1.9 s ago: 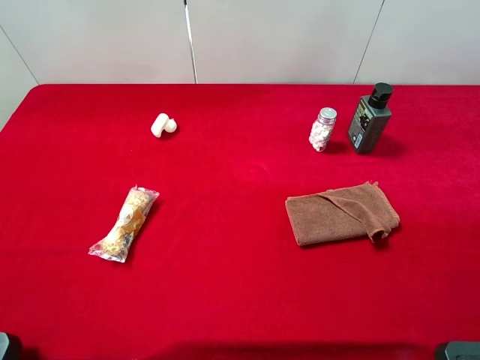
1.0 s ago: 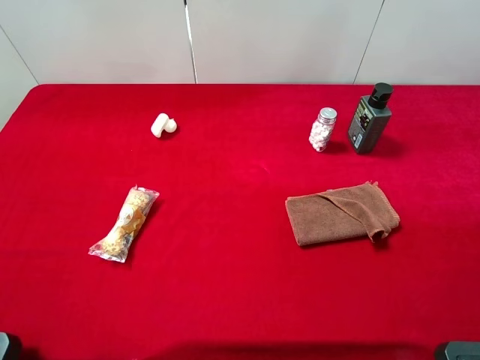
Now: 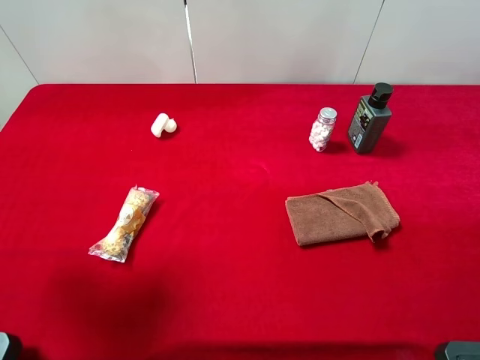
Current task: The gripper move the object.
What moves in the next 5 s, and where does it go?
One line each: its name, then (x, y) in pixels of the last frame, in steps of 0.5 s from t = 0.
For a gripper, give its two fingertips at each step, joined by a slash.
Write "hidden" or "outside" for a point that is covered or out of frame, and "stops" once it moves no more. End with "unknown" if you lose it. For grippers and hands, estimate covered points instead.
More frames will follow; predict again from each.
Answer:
small white toy duck: (163, 125) (163, 125) (163, 125) (163, 125) (163, 125) (163, 125) (163, 125) (166, 126) (169, 125) (168, 116) (176, 109)
black robot gripper: outside outside (43, 90)/(104, 99) (93, 97)/(145, 107) (126, 111)/(172, 120) (141, 122)/(181, 131) (146, 129)/(181, 137) (153, 133)/(176, 138) (156, 133)/(173, 137) (156, 124)/(171, 128) (163, 118)/(179, 122)

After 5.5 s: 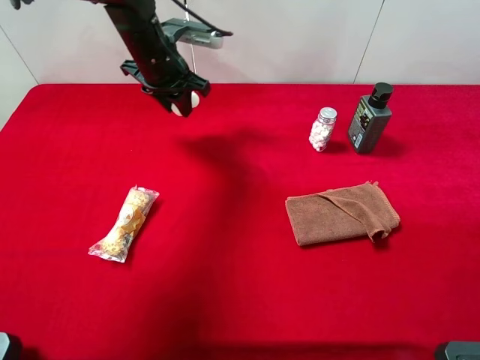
small white toy duck: (184, 103) (208, 108) (233, 115) (252, 130) (259, 149) (261, 181) (259, 209) (258, 215) (259, 217) stops
black robot gripper: (169, 112)/(186, 116) (193, 116)/(210, 122) (217, 123)/(234, 130) (235, 136)/(252, 145) (241, 154)/(258, 165) (244, 186)/(260, 197) (242, 212)/(258, 224) (241, 218)/(257, 230) (241, 213)/(260, 228) (233, 185)/(267, 210) (226, 157)/(273, 193)

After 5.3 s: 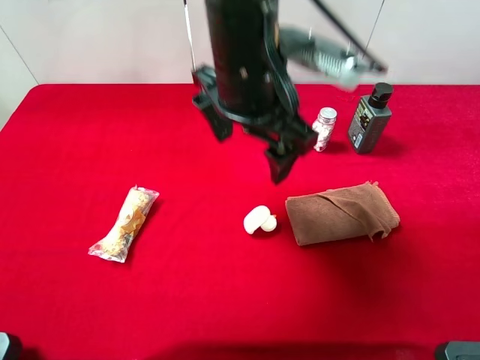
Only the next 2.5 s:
black robot gripper: (222, 141)/(277, 183) (118, 127)/(168, 185) (15, 112)/(60, 187) outside outside outside

